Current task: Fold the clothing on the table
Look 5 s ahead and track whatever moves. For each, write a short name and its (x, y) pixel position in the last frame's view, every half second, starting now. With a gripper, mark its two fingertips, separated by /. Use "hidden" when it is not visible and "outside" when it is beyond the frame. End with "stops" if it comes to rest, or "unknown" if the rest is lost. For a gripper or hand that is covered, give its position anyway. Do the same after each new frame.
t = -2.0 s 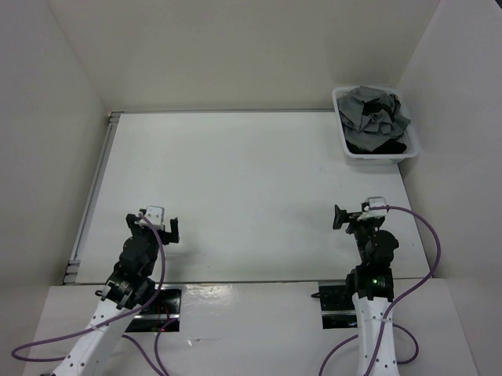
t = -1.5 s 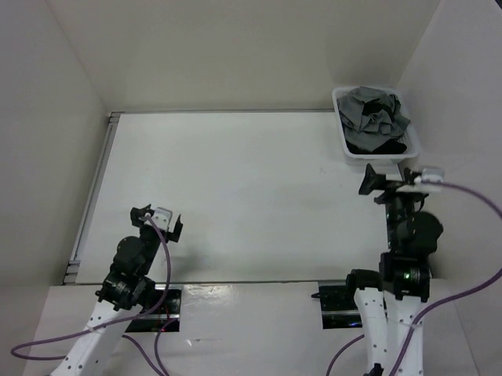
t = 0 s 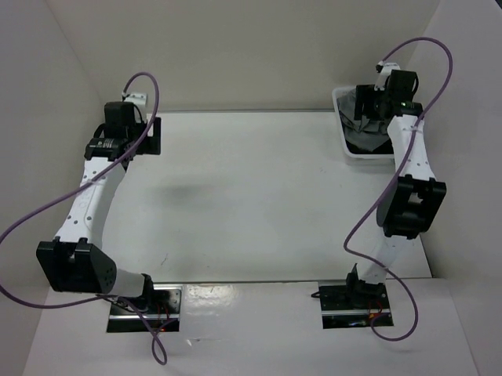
grey pleated skirt: (373, 118) (373, 118) (373, 118) (372, 118) (381, 102) (317, 156) (284, 205) (280, 211) (280, 211) (280, 210) (186, 191)
robot's left gripper: (125, 142)/(155, 143) (105, 172)/(136, 170) (100, 185)/(131, 182) (102, 185)/(133, 182) (107, 184)/(137, 182) (110, 183)/(139, 181) (121, 181)/(150, 183) (95, 183)/(126, 177) (72, 197)/(105, 185) (74, 196)/(106, 185) (76, 195)/(108, 184)
robot's right gripper: (356, 113)/(382, 112) (353, 120)/(377, 120) (355, 120)/(379, 120) (365, 125)/(365, 125) (377, 61)/(377, 61) (326, 80)/(333, 73) (300, 150)/(322, 136) (250, 224)/(251, 197) (244, 254)/(238, 229) (234, 239)/(234, 239) (180, 150)/(180, 150)

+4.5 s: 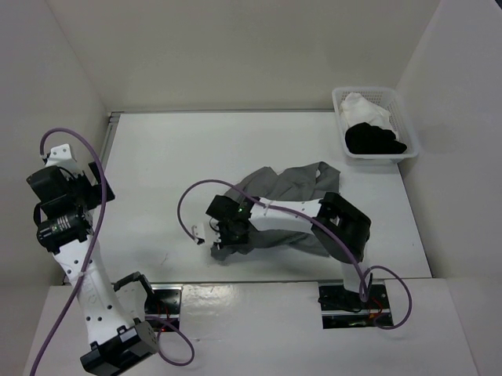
grey pleated skirt: (281, 210) (187, 192) (214, 205) (235, 200) (236, 200) (236, 200) (236, 200) (236, 200) (236, 199) (235, 197) (236, 188)
robot's left gripper: (74, 196)/(106, 185) (76, 195)/(108, 184) (86, 191)/(118, 184) (157, 182)/(181, 191) (241, 186)/(254, 197) (256, 201)/(269, 211) (269, 204)/(281, 215) (270, 205)/(282, 216) (274, 204)/(282, 211) (276, 208)/(276, 208) (256, 150)/(256, 150)
robot's right gripper: (236, 242)/(236, 242) (181, 152)/(181, 152) (230, 155)/(238, 146) (285, 154)/(305, 147) (325, 157)/(349, 152) (340, 162)/(364, 159) (341, 163)/(365, 160) (342, 163)/(366, 160) (341, 162)/(365, 160) (341, 163)/(365, 161) (338, 162)/(361, 160)

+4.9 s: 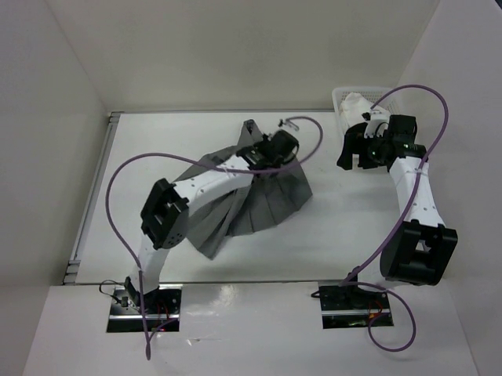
grey pleated skirt: (241, 191) (202, 169) (189, 167) (187, 168) (187, 168) (193, 173) (203, 179) stops
robot's left gripper: (260, 155)/(260, 155) (136, 124)/(145, 124) (120, 169)/(145, 167) (74, 167)/(102, 156) (86, 193)/(114, 183) (85, 196)/(113, 186) (86, 195)/(114, 185) (91, 193)/(119, 185) (86, 192)/(115, 184) stops
robot's right gripper: (338, 163)/(361, 160) (330, 162)/(351, 159) (306, 165)/(326, 156) (219, 174)/(233, 157) (201, 156)/(216, 141) (202, 169)/(217, 155) (222, 185)/(239, 172) (242, 213)/(259, 195) (208, 168)/(230, 155) (207, 177)/(227, 167) (215, 174)/(236, 166)

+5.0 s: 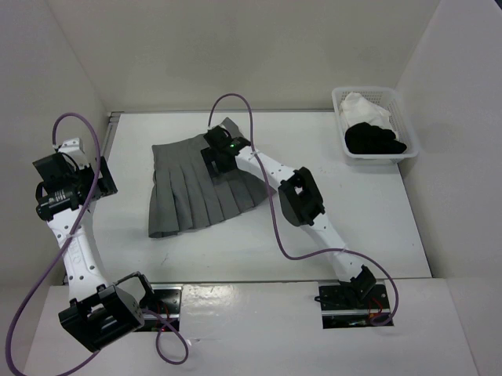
grey pleated skirt: (205, 179) (218, 195) (234, 205) stops
robot's left gripper: (83, 192)/(113, 183) (84, 192)/(113, 183) (88, 190)/(117, 182) (159, 169)/(181, 170) (185, 179)/(200, 179) (177, 172)/(192, 171) (174, 175)/(189, 173) (181, 176)/(192, 174) (183, 174)/(184, 174) (185, 171)/(185, 171) (184, 176)/(184, 176)
robot's right gripper: (215, 174)/(236, 166) (231, 190)/(252, 180) (243, 200)/(265, 190) (251, 142)/(276, 132) (283, 154)/(307, 145) (284, 152)/(307, 142) (282, 151)/(305, 141) (281, 151)/(305, 142) (280, 153)/(302, 144) (271, 145)/(289, 140) (264, 151)/(278, 149)

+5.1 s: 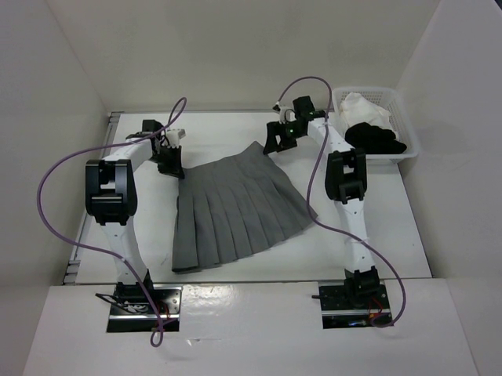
grey pleated skirt: (235, 208) (235, 208) (230, 206) (228, 176) (234, 166) (238, 215) (238, 213) (233, 197) stops
robot's left gripper: (183, 177)/(183, 177) (183, 179)/(183, 179) (182, 178)/(182, 178) (172, 107)/(172, 107) (163, 141)/(163, 141) (176, 174)/(176, 174) (195, 165)/(195, 165) (194, 146)/(196, 147) (162, 138)/(184, 141) (101, 159)/(130, 156) (107, 186)/(134, 180)
robot's right gripper: (263, 153)/(275, 151) (256, 153)/(265, 150) (256, 161)/(256, 161) (273, 108)/(273, 108) (290, 144)/(290, 144) (296, 162)/(296, 162) (281, 166)/(281, 166) (270, 150)/(272, 149) (272, 129)/(288, 122) (249, 186)/(267, 172) (260, 204)/(280, 193)

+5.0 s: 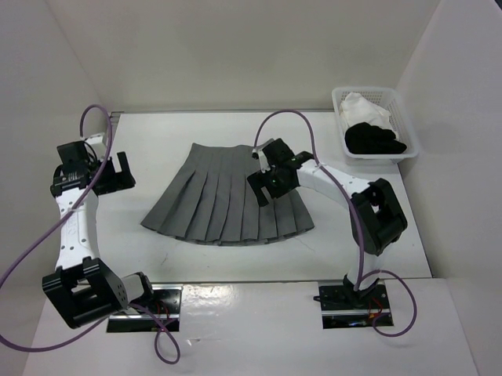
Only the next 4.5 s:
robot's left gripper: (107, 187)/(134, 181) (107, 185)/(134, 179) (107, 185)/(134, 179) (109, 185)/(135, 179) (110, 184)/(137, 179) (150, 152)/(171, 152) (186, 153)/(200, 152) (188, 154)/(200, 153) (193, 155)/(199, 154) (195, 152)/(201, 151)
robot's right gripper: (260, 204)/(280, 193) (263, 212)/(282, 201) (266, 212)/(285, 200) (269, 209)/(287, 195) (276, 207)/(293, 192) (260, 166)/(279, 151) (281, 158)/(297, 151) (280, 159)/(296, 151) (280, 159)/(296, 151) (276, 159)/(290, 154)

